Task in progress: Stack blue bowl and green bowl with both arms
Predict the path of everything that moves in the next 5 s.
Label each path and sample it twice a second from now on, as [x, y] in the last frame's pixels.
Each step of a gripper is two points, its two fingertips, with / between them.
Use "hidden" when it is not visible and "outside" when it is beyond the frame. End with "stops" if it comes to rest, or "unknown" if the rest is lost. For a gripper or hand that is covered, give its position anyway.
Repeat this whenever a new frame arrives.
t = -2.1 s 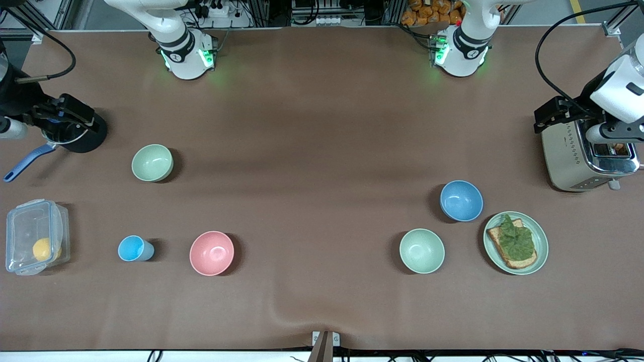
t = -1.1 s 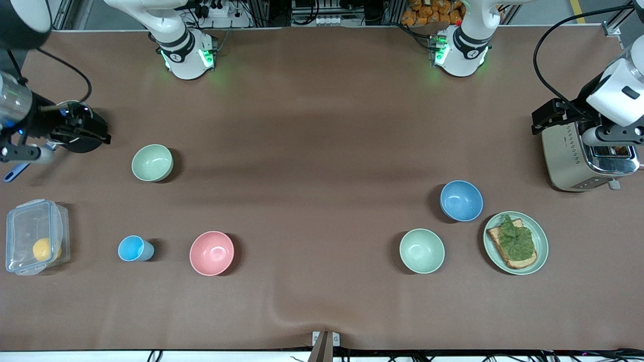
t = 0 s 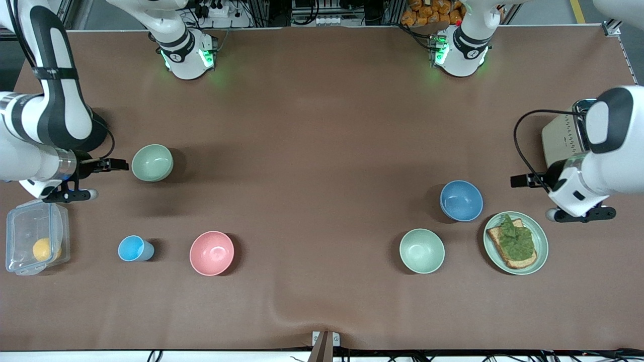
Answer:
green bowl: [152, 163] [153, 163] [154, 163] [171, 162] [204, 163] [265, 163] [306, 153] [319, 147] stops
blue bowl: [461, 201] [461, 201] [461, 201] [461, 201] [461, 201] [461, 201] [461, 201] [461, 201] [458, 203] [448, 204] [425, 196]
robot's left gripper: [512, 183]/[545, 181] [541, 189]/[573, 183] [539, 190]/[571, 184] [523, 191]/[555, 188] [487, 210]/[517, 208] [479, 206]/[506, 204] [464, 206]/[490, 203] [463, 204]/[488, 202] [469, 204]/[476, 203] [472, 206]/[473, 205] [443, 198]/[445, 197]
robot's right gripper: [98, 169]/[126, 167] [111, 176]/[136, 173] [130, 177]/[145, 175] [141, 167]/[142, 167] [186, 162]/[187, 162] [247, 159]/[248, 159] [293, 147]/[294, 148] [300, 139]/[308, 143] [284, 132]/[306, 146] [270, 144]/[287, 163] [282, 152]/[293, 174]

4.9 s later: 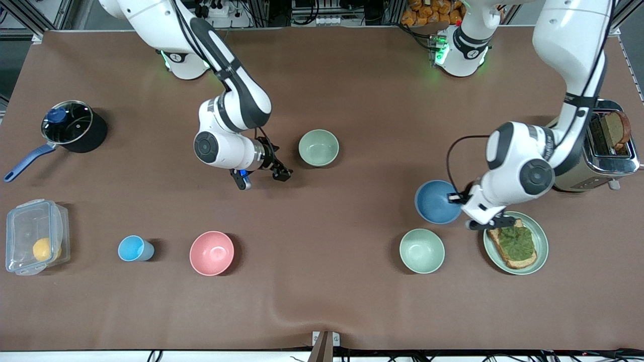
blue bowl: [438, 202] [392, 182] [350, 162] [327, 150] [321, 145] stops
robot's left gripper: [457, 202]/[458, 201] [407, 184]/[408, 184] [365, 162]/[366, 162] [344, 152]/[346, 152] [339, 146]/[340, 146] [336, 143]/[338, 143] [336, 143]/[337, 143] [331, 144]/[338, 144] [326, 151]/[351, 151] [373, 177]/[401, 173] [443, 202]/[471, 192]
robot's right gripper: [277, 150]/[290, 171] [290, 155]/[299, 178] [291, 156]/[299, 178] [291, 156]/[299, 178] [291, 156]/[299, 178] [291, 156]/[299, 178] [293, 155]/[300, 177] [293, 155]/[301, 177] [292, 155]/[300, 177] [270, 154]/[281, 176] [223, 146]/[239, 167]

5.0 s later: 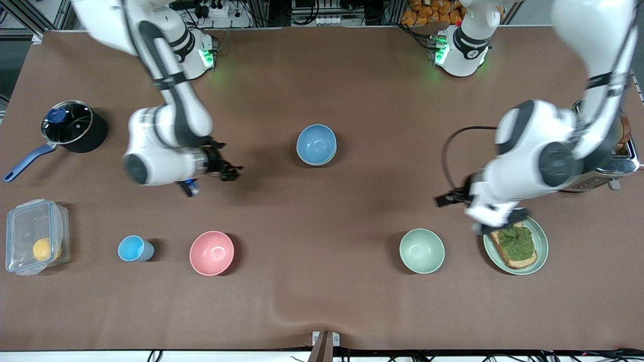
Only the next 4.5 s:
robot's left gripper: [443, 202]/[471, 192] [481, 203]/[511, 193] [491, 192]/[523, 184] [479, 165]/[513, 161] [499, 155]/[535, 151] [509, 153]/[547, 151] [524, 124]/[566, 125] [533, 124]/[575, 125] [539, 125]/[581, 125] [539, 125]/[581, 125]
robot's right gripper: [223, 146]/[239, 167] [143, 145]/[165, 159] [100, 144]/[127, 155] [66, 123]/[97, 132] [56, 136]/[87, 146] [57, 136]/[88, 146] [56, 136]/[88, 145] [56, 136]/[90, 145] stops

